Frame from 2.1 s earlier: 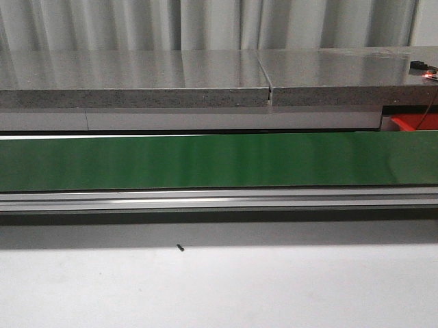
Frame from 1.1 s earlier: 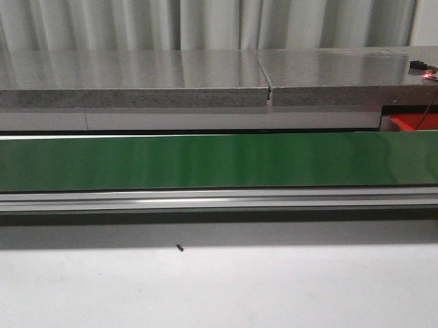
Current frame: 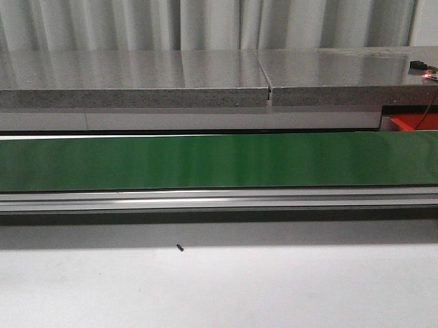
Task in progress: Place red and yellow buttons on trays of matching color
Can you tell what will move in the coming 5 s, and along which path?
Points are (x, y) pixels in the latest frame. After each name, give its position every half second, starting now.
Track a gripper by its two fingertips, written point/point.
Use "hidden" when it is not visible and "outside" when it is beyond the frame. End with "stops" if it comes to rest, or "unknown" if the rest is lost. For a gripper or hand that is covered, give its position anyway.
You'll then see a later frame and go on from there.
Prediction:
yellow push button: hidden hidden hidden (1, 161) (13, 156) (28, 149) (43, 142) (68, 142) (94, 141) (120, 140) (146, 140)

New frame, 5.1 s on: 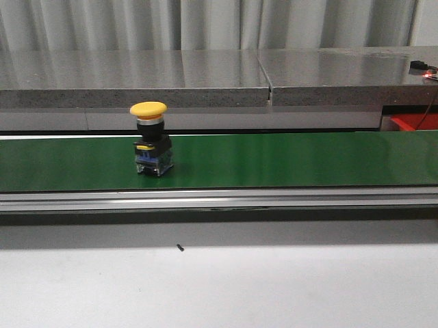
yellow push button: (152, 139) (177, 139) (203, 139) (227, 138) (252, 138) (278, 137) (305, 137) (332, 136) (354, 135) (373, 133) (435, 98)
yellow push button: hidden hidden hidden hidden hidden (5, 143) (24, 142) (47, 141) (71, 141) (96, 140) (121, 139)
robot's right gripper: outside outside outside outside outside outside outside outside (369, 84)/(415, 88) (357, 125)/(382, 124) (420, 84)/outside

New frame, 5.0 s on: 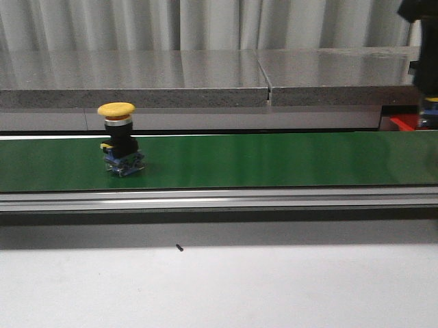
yellow push button: (121, 139) (146, 139) (174, 138) (200, 138) (225, 138) (249, 137) (275, 137) (299, 136) (322, 135) (364, 126) (402, 117)
robot's right gripper: (420, 84)/outside outside outside outside outside outside (426, 109)/outside (356, 116)/(392, 110) (315, 122)/(346, 117) (314, 112)/(336, 109) (414, 93)/outside

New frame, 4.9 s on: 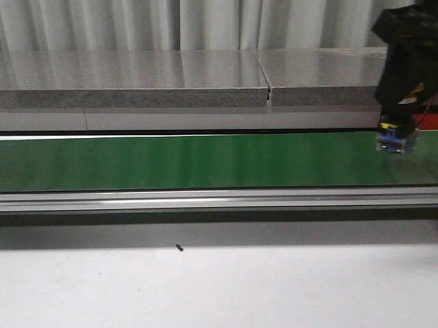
robot's right gripper: (387, 95)/(412, 95) outside outside outside outside outside outside outside outside outside outside

